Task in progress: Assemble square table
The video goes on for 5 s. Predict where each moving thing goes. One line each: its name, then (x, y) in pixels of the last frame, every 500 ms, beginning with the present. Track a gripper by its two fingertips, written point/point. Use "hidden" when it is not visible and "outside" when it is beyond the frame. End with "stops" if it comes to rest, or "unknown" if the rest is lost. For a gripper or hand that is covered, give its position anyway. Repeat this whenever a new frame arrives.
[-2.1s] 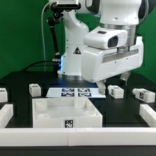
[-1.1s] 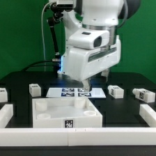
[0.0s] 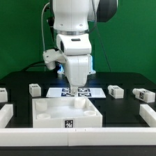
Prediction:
white square tabletop: (66, 114) (66, 114) (66, 113) (66, 113) (66, 113) (78, 115) (102, 119) (110, 119) (118, 119) stops
gripper: (72, 93)/(68, 83) (61, 98)/(55, 90) (62, 108)/(58, 99) (61, 106)/(59, 102) (59, 104)/(59, 104) (67, 105)/(67, 104) (98, 110)/(98, 109) (111, 111)/(111, 110) (112, 113)/(109, 108) (113, 115)/(108, 106) (114, 111)/(110, 102)

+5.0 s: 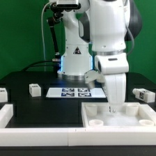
white table leg: (144, 95) (144, 95) (144, 95) (144, 95) (144, 95) (144, 95) (144, 95) (145, 95) (146, 95) (144, 87) (142, 74)
gripper: (114, 111)/(110, 102) (133, 95)/(138, 87) (133, 94)/(145, 87) (146, 90)/outside (146, 89)/outside (146, 89)/outside (143, 92)/outside (140, 96)/outside (145, 95)/(152, 94) (144, 94)/(151, 93) (137, 68)/(145, 67)

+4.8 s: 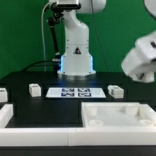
white table leg: (142, 76) (141, 71) (140, 59) (138, 68) (136, 76) (134, 82) (148, 90) (149, 98) (149, 104) (149, 108) (149, 109)
gripper: (141, 76)/(148, 74) (138, 71)/(146, 69) (135, 57)/(144, 55) (135, 69)/(144, 67) (132, 71)/(143, 70) (125, 74)/(136, 74) (143, 82)/(154, 81) (143, 92)/(153, 90) (144, 98)/(155, 96) (142, 101)/(155, 98) (137, 102)/outside

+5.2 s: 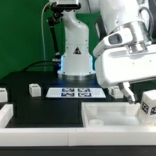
white table leg: (149, 109) (149, 109) (149, 109) (149, 109) (149, 109) (149, 109) (149, 109) (148, 108) (146, 108) stops
gripper: (137, 102)/outside (136, 97)/outside (145, 96)/outside (144, 95)/outside (140, 102)/outside (145, 103)/outside (146, 102)/outside (143, 101)/outside (139, 100)/(154, 98) (138, 99)/(151, 97) (141, 97)/(151, 97)

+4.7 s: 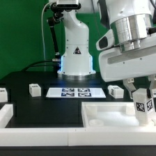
white table leg: (144, 107) (145, 107) (144, 106) (144, 106) (147, 106) (148, 107) stops
gripper: (138, 98)/(150, 97) (142, 97)/(150, 97) (138, 96)/(151, 96) (130, 97)/outside (137, 97)/outside (143, 96)/outside (141, 97)/(152, 97) (142, 96)/(147, 97) (140, 94)/outside (137, 96)/outside (136, 97)/outside

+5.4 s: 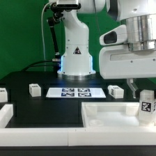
gripper: (141, 97)/(155, 97) (141, 97)/(148, 98) (138, 95)/outside (134, 96)/outside (138, 99)/outside (143, 98)/(155, 99) (149, 97)/(153, 100) (142, 96)/outside (136, 98)/outside (143, 99)/outside (144, 98)/(155, 101)

